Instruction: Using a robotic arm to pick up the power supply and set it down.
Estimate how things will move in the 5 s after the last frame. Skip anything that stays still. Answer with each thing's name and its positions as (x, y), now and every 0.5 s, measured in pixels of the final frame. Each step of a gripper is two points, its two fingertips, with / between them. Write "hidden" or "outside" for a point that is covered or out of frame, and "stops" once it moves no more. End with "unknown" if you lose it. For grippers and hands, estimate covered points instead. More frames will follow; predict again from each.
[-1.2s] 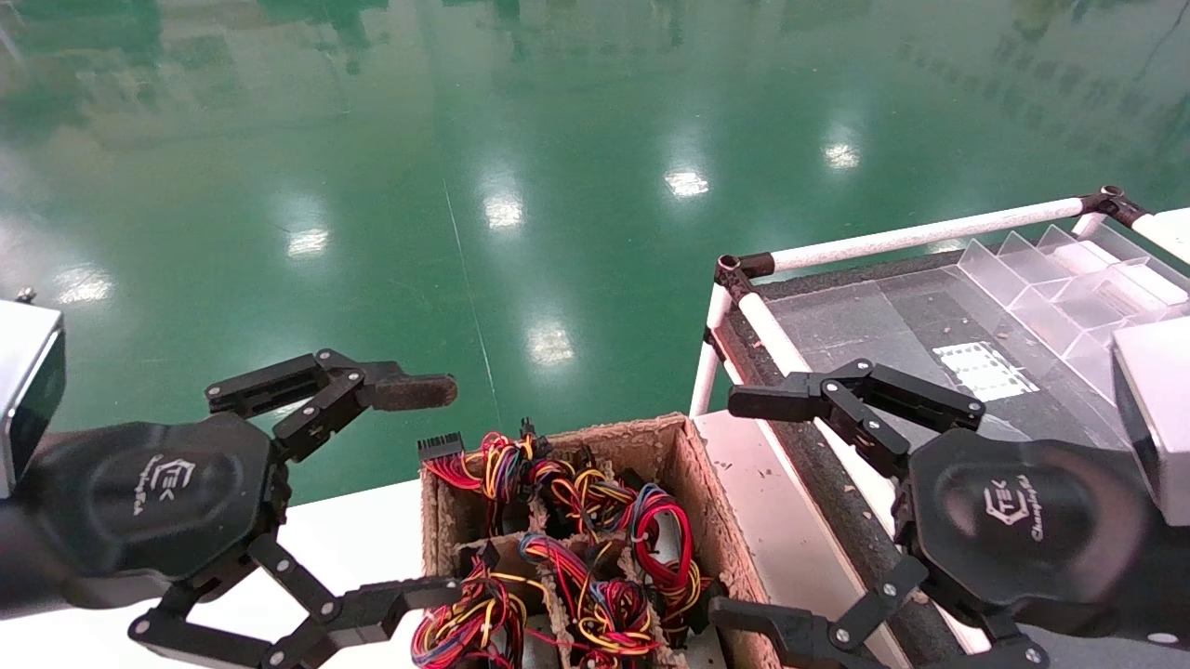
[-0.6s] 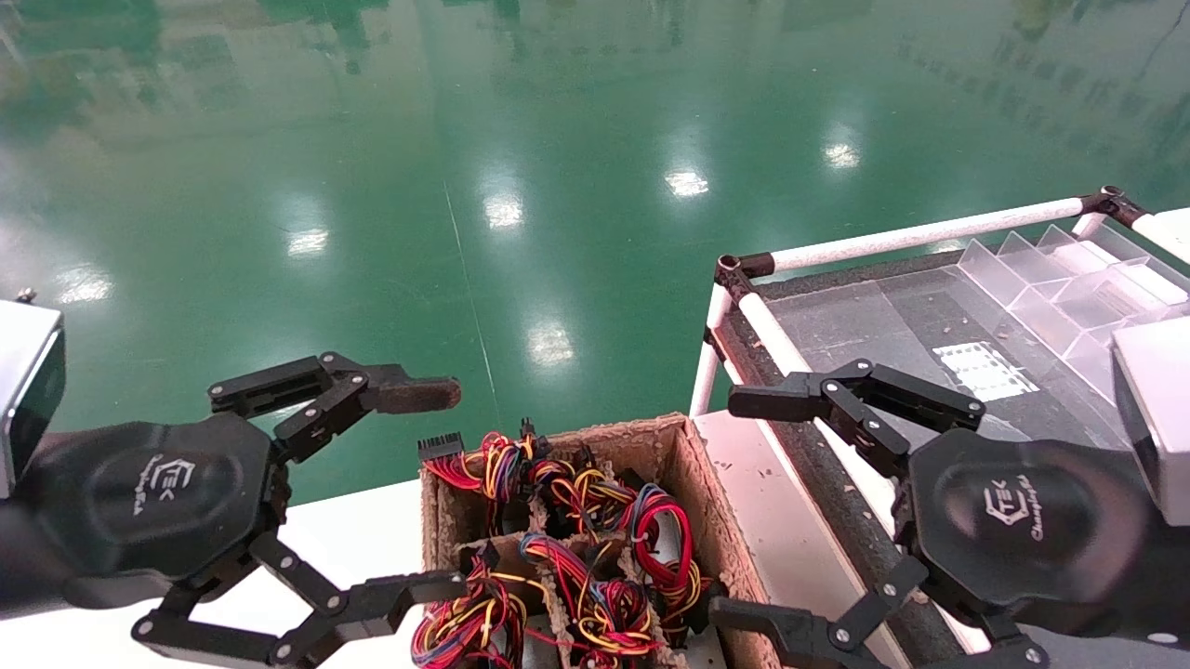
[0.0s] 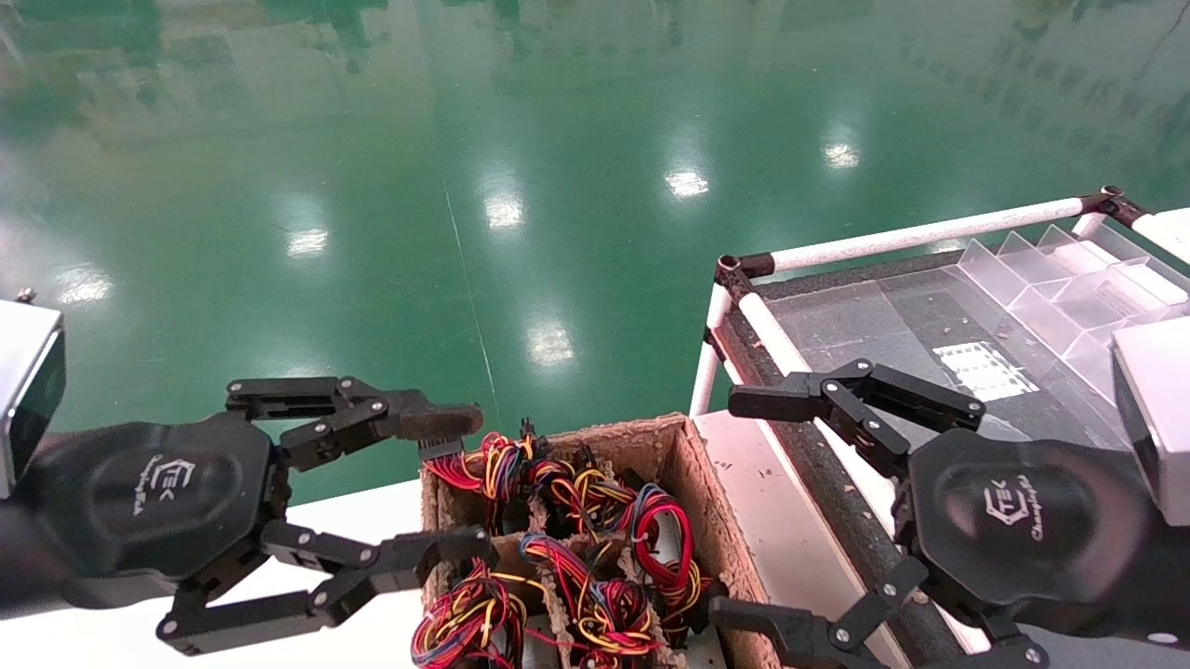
gray power supply with colored cables: (677, 595) (677, 595) (677, 595) (677, 595) (677, 595) (677, 595) (677, 595) (677, 595) (676, 595) (679, 565) (712, 459)
robot's left gripper: (472, 556)/(474, 412) (490, 506)/(489, 450) (492, 483)/(492, 470) (492, 491)/(492, 463) (484, 529)/(484, 431) (463, 574)/(466, 400) (450, 593)/(456, 389) stops
robot's right gripper: (717, 608)/(728, 440) (717, 608)/(728, 440) (717, 608)/(728, 440) (717, 600)/(729, 439) (697, 590)/(713, 469) (666, 577)/(681, 484) (648, 573)/(659, 488) (654, 576)/(660, 514) (653, 554)/(656, 530) (654, 493)/(656, 486) (708, 289)/(710, 283)

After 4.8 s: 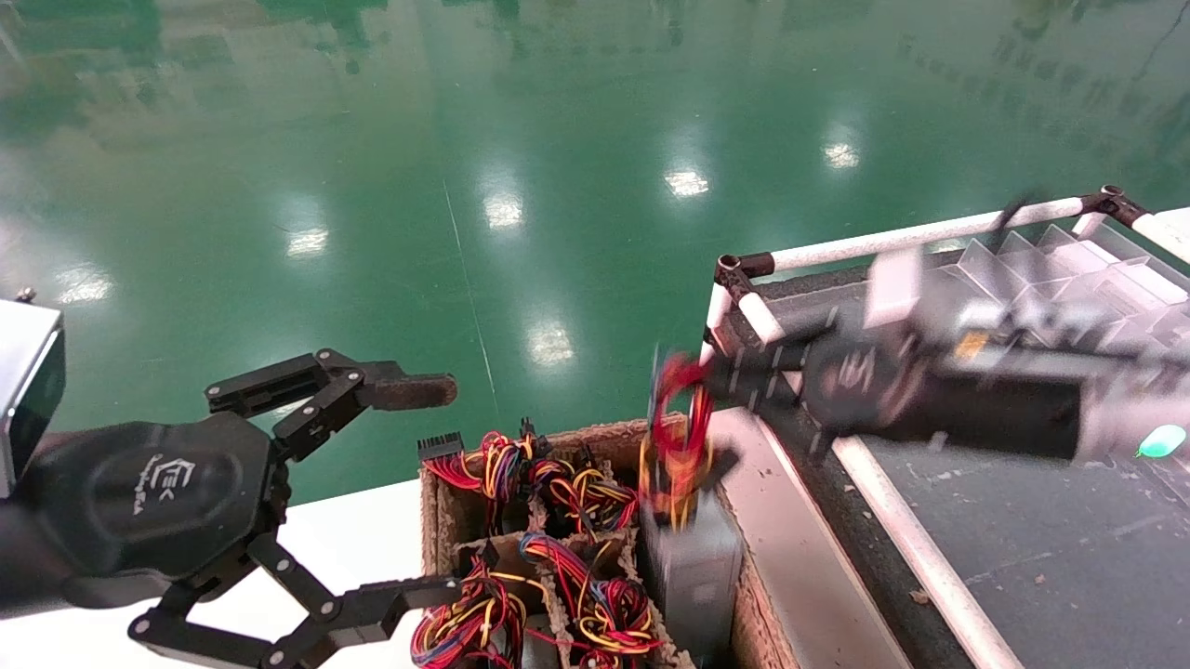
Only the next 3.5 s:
gray power supply with colored cables: (686, 520) (750, 367) (830, 266) (935, 243) (839, 256) (807, 256) stops
robot's right gripper: (678, 384)/(680, 377) (762, 174)/(765, 168) (876, 95)/(880, 90) (931, 109)/(935, 105) (852, 133)/(856, 129) (815, 150)/(819, 146) (823, 160)/(836, 146) (841, 78)/(883, 44)

